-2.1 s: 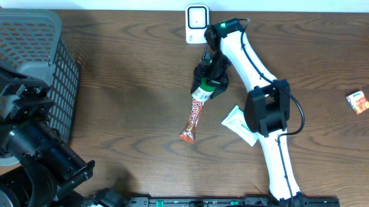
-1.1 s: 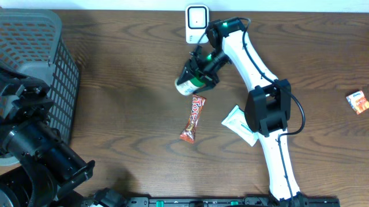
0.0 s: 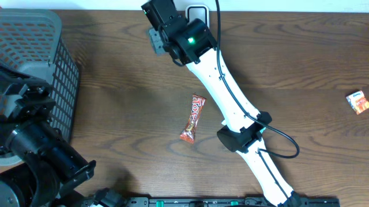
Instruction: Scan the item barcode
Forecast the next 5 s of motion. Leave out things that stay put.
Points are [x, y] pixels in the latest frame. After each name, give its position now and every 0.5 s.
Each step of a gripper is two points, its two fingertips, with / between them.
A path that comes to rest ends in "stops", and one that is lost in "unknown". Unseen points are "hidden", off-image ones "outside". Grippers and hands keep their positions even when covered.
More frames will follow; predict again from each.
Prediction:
white bottle with green cap: hidden hidden hidden hidden hidden hidden hidden [340, 84] [351, 95] [353, 97] [353, 97]
robot's right gripper: [159, 34]/[178, 28] [173, 12]/[191, 9] [190, 1]/[207, 0] [188, 8]/[204, 6] [190, 16]/[206, 14] [227, 15]/[246, 14] [308, 59]/[325, 67] [335, 89]/[349, 101] [354, 88]/outside [368, 26]/outside [238, 45]/[262, 55]

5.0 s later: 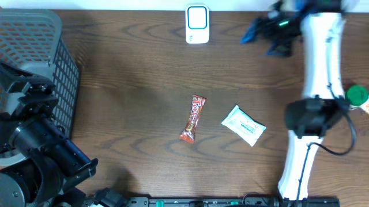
red candy bar: [193, 118] [193, 118] [189, 126] [186, 133] [186, 135] [186, 135] [186, 135] [185, 135] [185, 135] [184, 136] [176, 135]
robot's right gripper: [238, 45]/[262, 55] [200, 93]/[219, 93] [188, 100]/[205, 96] [199, 111]/[199, 111] [199, 110]/[211, 110] [192, 126]/[206, 120] [186, 138]/[202, 131] [174, 155]/[195, 142] [183, 155]/[201, 145] [194, 153]/[194, 153] [173, 154]/[173, 154]

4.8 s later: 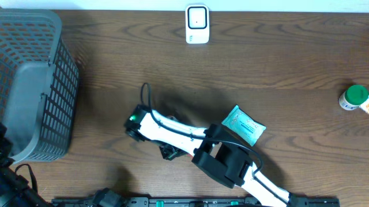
red candy bar: [182, 136] [167, 133] [163, 133] [167, 134] [171, 127] [171, 126] [174, 125] [174, 125] [174, 125] [175, 126] [179, 132]
robot's right gripper: [189, 151]/[189, 151] [164, 148]/[164, 148] [177, 153]/[177, 153] [176, 150]/[176, 150] [178, 143]/[179, 143] [180, 140]/[185, 140] [200, 130]/[201, 130] [188, 124]/[188, 124] [183, 130]/[183, 130] [174, 124]/[174, 124] [179, 135]/[179, 135]

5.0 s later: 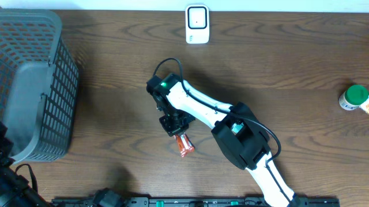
red candy bar: [179, 132] [182, 135] [185, 134] [189, 134] [189, 134] [189, 134] [188, 119] [187, 105] [187, 105] [187, 105] [185, 104]
robot's right gripper: [179, 135]/[179, 135] [176, 125]/[176, 125] [183, 151]/[183, 151] [179, 139]/[179, 139] [181, 138]/[181, 138] [183, 146]/[183, 146] [195, 126]/[195, 126] [181, 117]/[194, 107] [178, 96]/[204, 97] [178, 91]/[198, 98] [173, 91]/[190, 99]

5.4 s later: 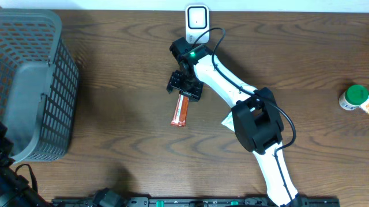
red candy bar: [182, 103] [181, 101] [182, 97] [186, 79] [204, 82] [200, 63] [203, 35] [197, 28] [194, 22] [196, 14] [192, 18]
robot's right gripper: [171, 93]/[188, 100] [180, 96]/[184, 97] [182, 92]/[182, 92] [182, 60]/[182, 60] [213, 71]/[213, 71] [202, 52]/[202, 52] [195, 24]/[195, 24] [190, 34]/[190, 34] [191, 23]/[191, 23] [195, 11]/[195, 11] [196, 7]/[196, 7]

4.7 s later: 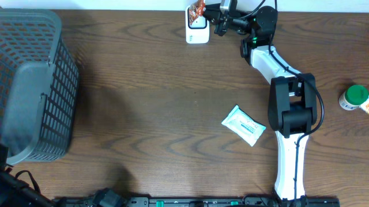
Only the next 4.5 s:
red candy bar: [196, 10] [190, 24] [149, 63] [170, 85] [191, 106] [191, 106] [191, 106] [192, 108] [187, 109] [179, 110]
robot's right gripper: [195, 9]/[195, 9] [189, 16]/[189, 16] [145, 57]/[145, 57] [150, 106]/[150, 106] [174, 87]/[200, 87] [184, 89]/[209, 80] [176, 104]/[197, 91] [185, 98]/[190, 96] [182, 104]/[182, 104] [169, 93]/[169, 93]

